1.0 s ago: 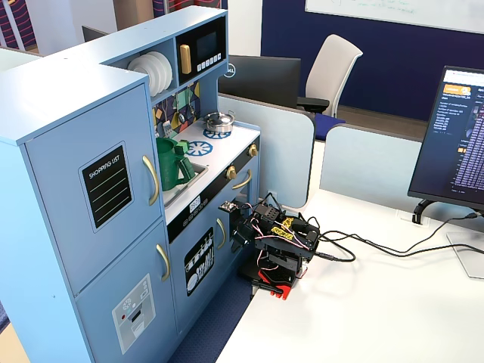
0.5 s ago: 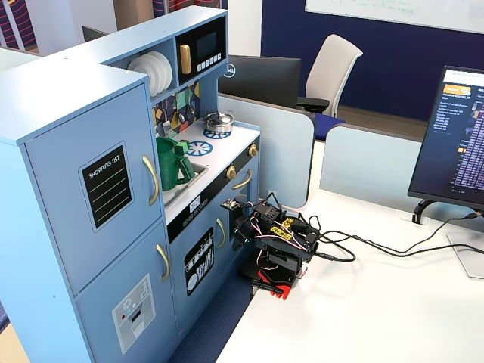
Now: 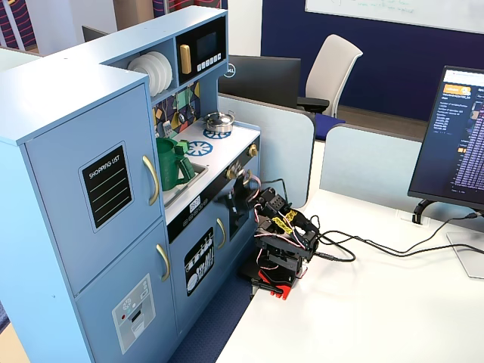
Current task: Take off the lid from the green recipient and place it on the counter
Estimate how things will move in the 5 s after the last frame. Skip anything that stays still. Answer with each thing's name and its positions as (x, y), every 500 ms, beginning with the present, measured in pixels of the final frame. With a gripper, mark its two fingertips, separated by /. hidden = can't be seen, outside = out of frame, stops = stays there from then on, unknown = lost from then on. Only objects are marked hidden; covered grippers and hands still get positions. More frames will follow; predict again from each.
green lid: (168, 147) (168, 147) (168, 147) (168, 147) (168, 147) (166, 142) (188, 134) (205, 131) (205, 149) (209, 152) (209, 153)
black robot gripper: (213, 201)/(217, 199) (194, 168)/(206, 155) (182, 160)/(197, 145) (173, 154)/(189, 140) (168, 153)/(180, 141) (170, 145)/(175, 138) (195, 138)/(200, 133) (214, 135)/(220, 132) (213, 150)/(220, 148) (211, 154)/(223, 150) (207, 155)/(227, 149)

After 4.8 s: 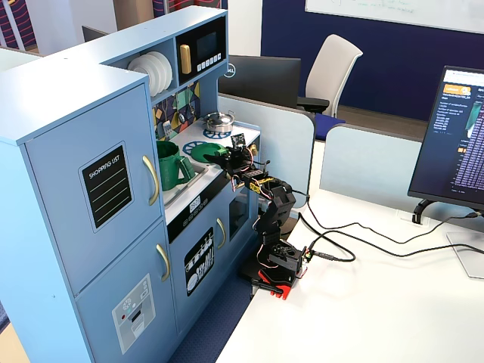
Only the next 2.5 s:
black robot gripper: (204, 156)/(225, 149) (212, 155)/(230, 150) (216, 204)/(225, 200) (224, 246)/(227, 243) (232, 253)/(234, 251) (232, 253)/(234, 251)

